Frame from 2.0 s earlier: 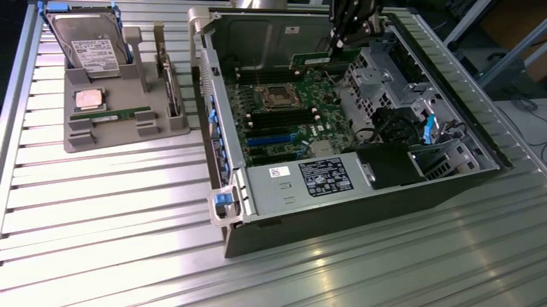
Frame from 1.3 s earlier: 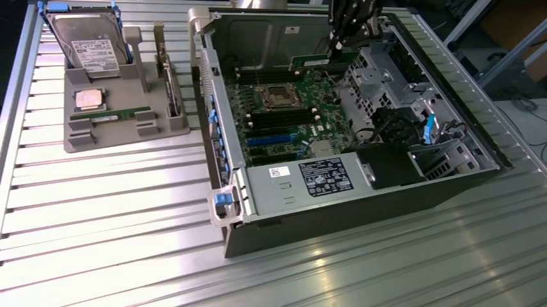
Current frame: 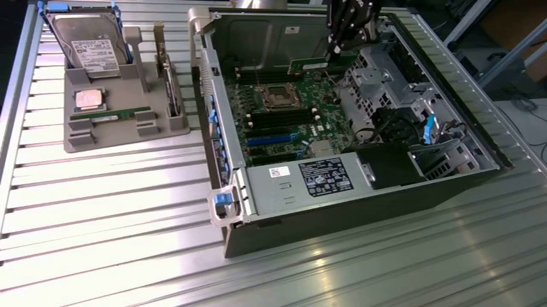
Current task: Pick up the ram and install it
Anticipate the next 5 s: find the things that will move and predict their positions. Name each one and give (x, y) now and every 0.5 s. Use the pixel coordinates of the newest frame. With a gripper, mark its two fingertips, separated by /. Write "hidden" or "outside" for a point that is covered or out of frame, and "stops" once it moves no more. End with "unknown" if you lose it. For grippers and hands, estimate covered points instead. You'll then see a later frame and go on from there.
green RAM stick: (322, 65) (322, 66) (321, 68) (320, 70) (320, 71) (319, 73) (318, 74) (318, 75) stops
black robot gripper: (329, 63)/(327, 60) (328, 64)/(327, 61) (328, 66)/(326, 63) (327, 68)/(326, 65) (326, 70)/(325, 66) (326, 71)/(324, 68) (325, 72)/(323, 69) (324, 74)/(323, 70) stops

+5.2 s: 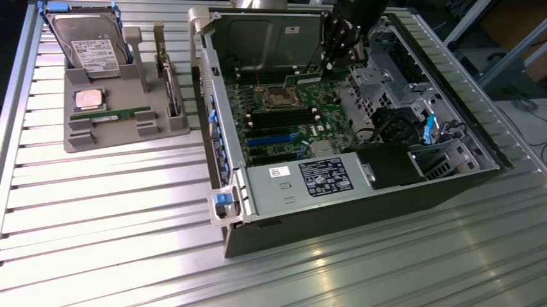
green RAM stick: (316, 79) (315, 81) (315, 83) (314, 84) (313, 86) (313, 87) (312, 88) (312, 90) (311, 91) stops
black robot gripper: (322, 78)/(320, 74) (322, 79)/(320, 76) (320, 81)/(319, 78) (320, 83)/(318, 79) (319, 84)/(318, 81) (319, 85)/(317, 82) (318, 87)/(317, 83) (318, 88)/(316, 84) (317, 89)/(315, 86) stops

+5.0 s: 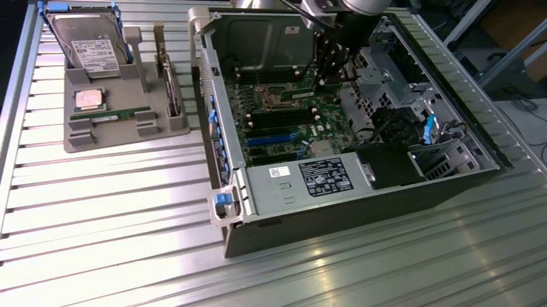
green RAM stick: (309, 94) (305, 97) (303, 99) (297, 104) (290, 110) (288, 112) (286, 115) (284, 116) stops
black robot gripper: (315, 92)/(314, 89) (311, 95)/(310, 92) (309, 97)/(307, 93) (303, 102)/(301, 99) (296, 107)/(295, 104) (294, 110)/(293, 106) (293, 112)/(291, 109) (291, 114)/(289, 110) stops

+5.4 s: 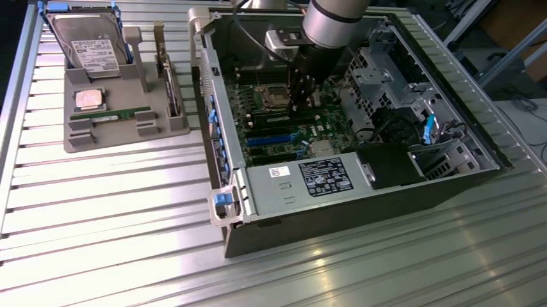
black robot gripper: (289, 116)/(288, 113) (289, 116)/(288, 113) (289, 117)/(288, 113) (291, 116)/(288, 109) (294, 110)/(291, 103) (305, 108)/(301, 101) (318, 107)/(314, 100) (322, 106)/(317, 98) (327, 104)/(323, 96) (336, 102)/(332, 95) (338, 100)/(334, 93)

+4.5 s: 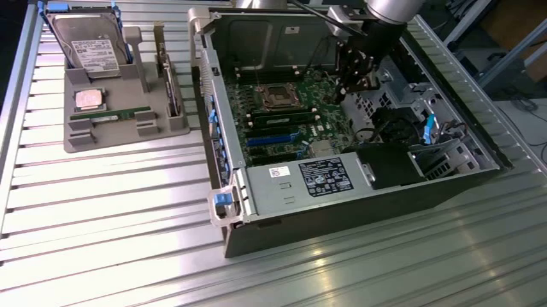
black robot gripper: (336, 102)/(332, 95) (338, 100)/(334, 93) (337, 101)/(334, 95) (328, 108)/(326, 104) (319, 112)/(318, 109) (314, 112)/(312, 109) (308, 113)/(306, 109) (302, 113)/(300, 110) (295, 113)/(294, 110) (286, 114)/(285, 111) (274, 115)/(272, 112)

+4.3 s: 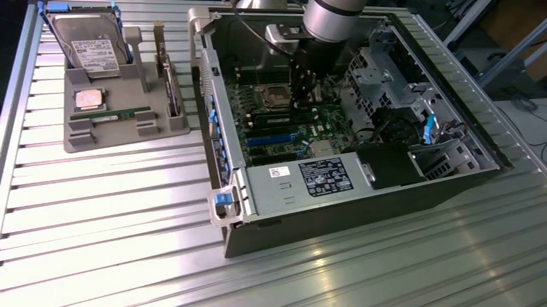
black robot gripper: (291, 113)/(290, 110) (279, 115)/(277, 111) (266, 116)/(265, 113) (261, 118)/(260, 114) (261, 118)/(260, 114) (261, 114)/(260, 111) (262, 111)/(261, 108) (265, 109)/(264, 105) (278, 107)/(277, 104) (288, 106)/(287, 103) (297, 105)/(296, 102)

